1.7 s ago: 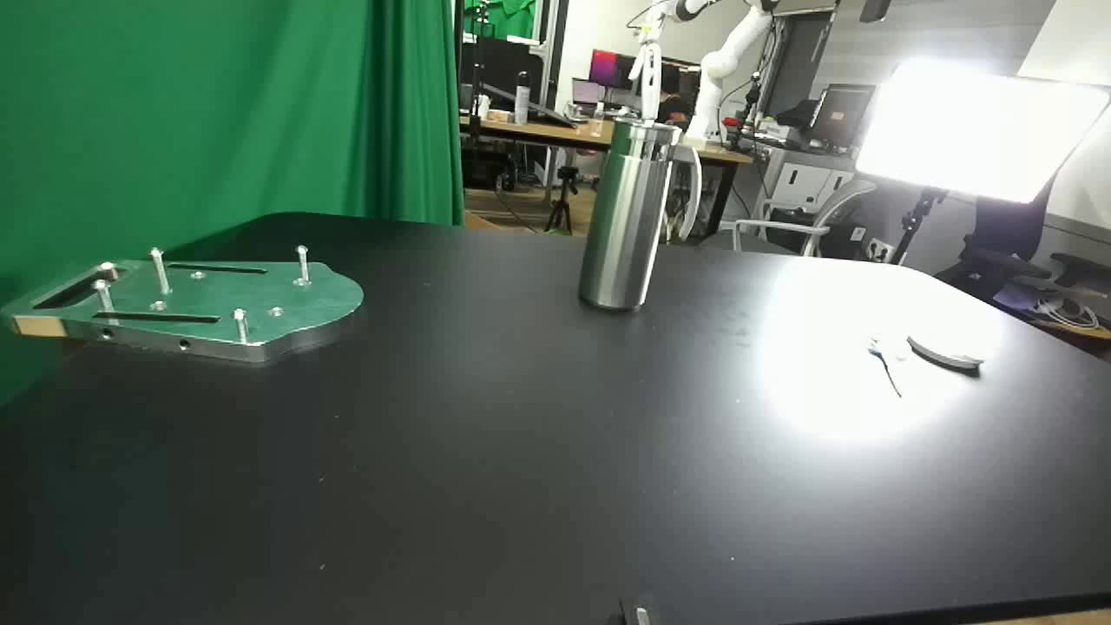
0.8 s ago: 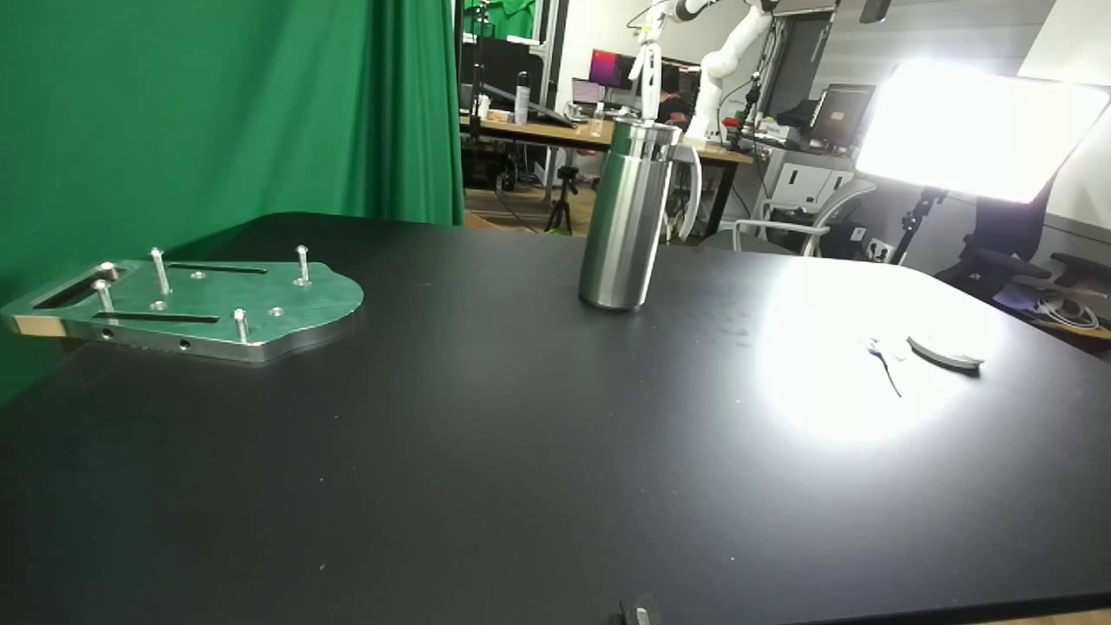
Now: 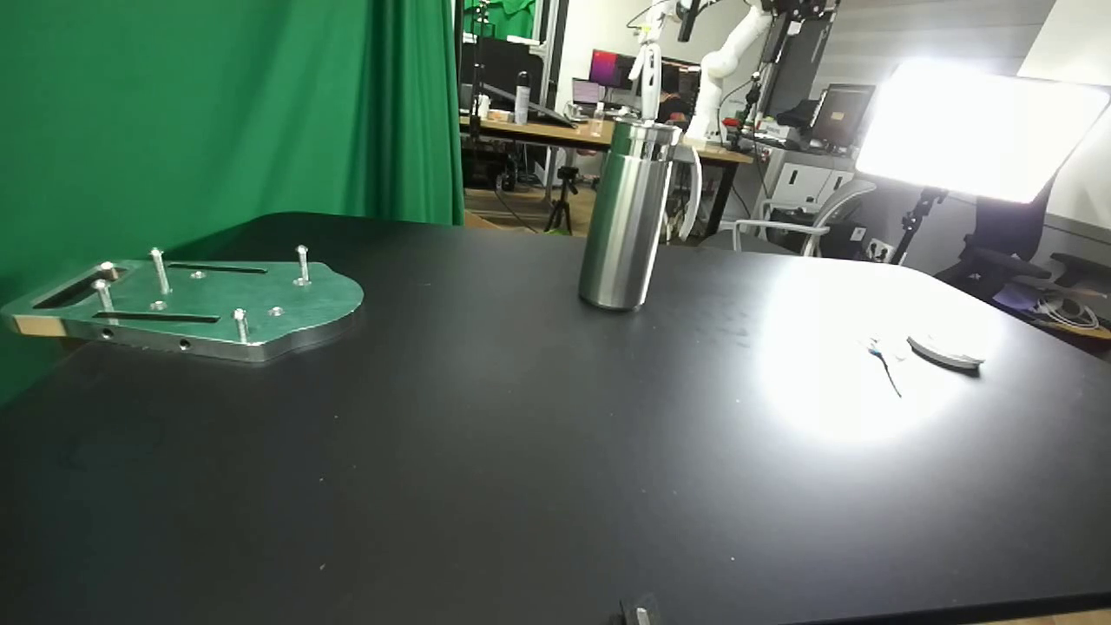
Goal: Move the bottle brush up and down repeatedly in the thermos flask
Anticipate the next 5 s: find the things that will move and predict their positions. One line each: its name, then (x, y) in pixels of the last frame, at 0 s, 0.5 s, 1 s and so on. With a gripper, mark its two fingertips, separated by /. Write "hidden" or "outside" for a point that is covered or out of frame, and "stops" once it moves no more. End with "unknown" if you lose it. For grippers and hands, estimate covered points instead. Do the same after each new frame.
stainless steel thermos flask: (632, 214) (632, 214) (631, 213) (622, 211) (612, 208) (608, 207) (608, 207) (608, 206) (613, 205) (626, 206) (628, 207)
white bottle brush with grey bristles: (641, 153) (641, 153) (640, 152) (635, 144) (629, 136) (630, 108) (629, 53) (629, 23) (638, 53) (644, 113) (641, 114)
black robot gripper: (682, 40)/(772, 59) (652, 55)/(716, 66) (627, 65)/(667, 70) (642, 45)/(673, 49) (657, 25)/(679, 29) outside outside outside outside (673, 23)/(694, 26) outside

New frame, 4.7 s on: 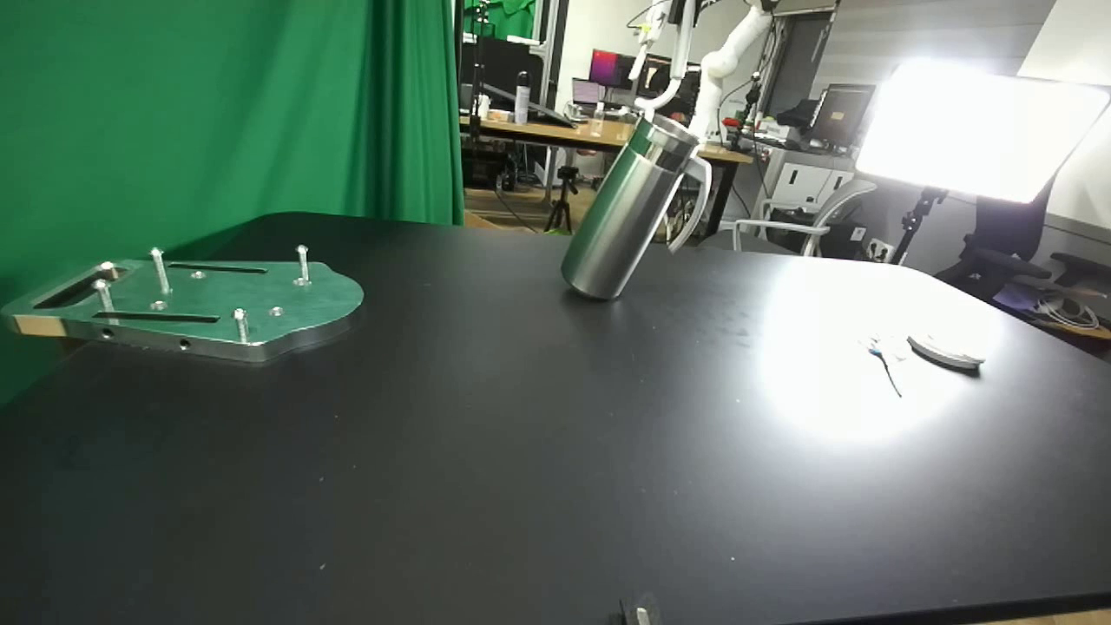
stainless steel thermos flask: (634, 207) (623, 207) (611, 207) (604, 207) (606, 207) (605, 206) (604, 205) (599, 204) (586, 202) stops
white bottle brush with grey bristles: (644, 137) (638, 93) (631, 50) (628, 38) (632, 89) (625, 109) (618, 129) (609, 129) (603, 88) (606, 84) (608, 115)
black robot gripper: (673, 23)/(694, 26) outside outside outside outside outside outside (635, 30)/(654, 33) outside outside outside

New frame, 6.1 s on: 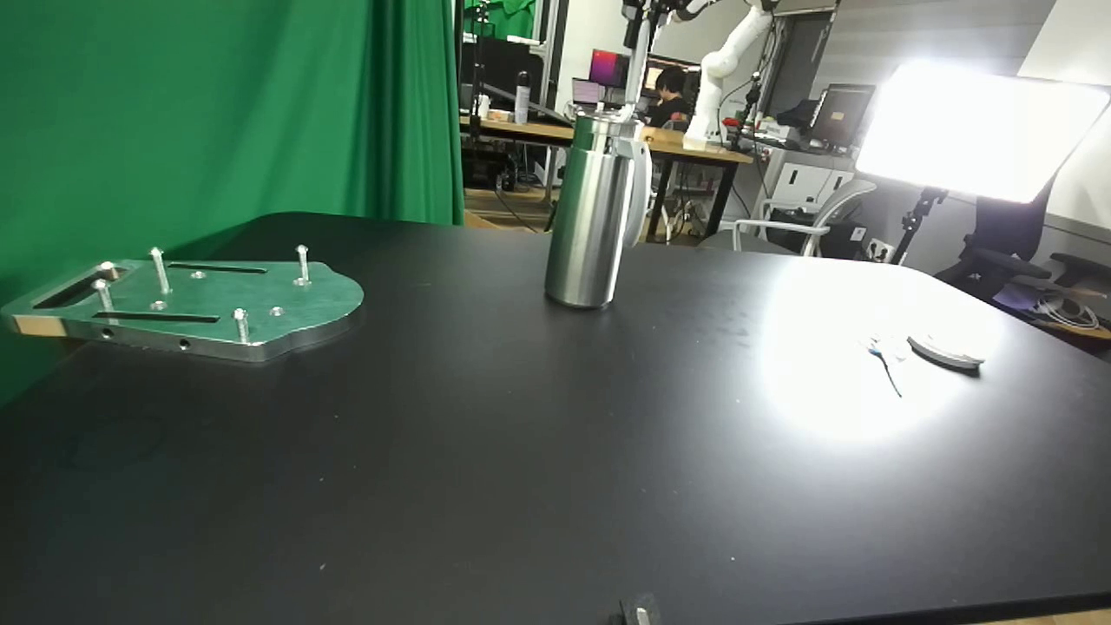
white bottle brush with grey bristles: (611, 144) (609, 93) (613, 80) (617, 112) (620, 144) (624, 120) (629, 67) (630, 41) (629, 96) (632, 123) (635, 151)
black robot gripper: (628, 47)/(651, 50) outside outside outside (634, 64)/(656, 68) outside outside outside outside outside (634, 57)/(679, 64)

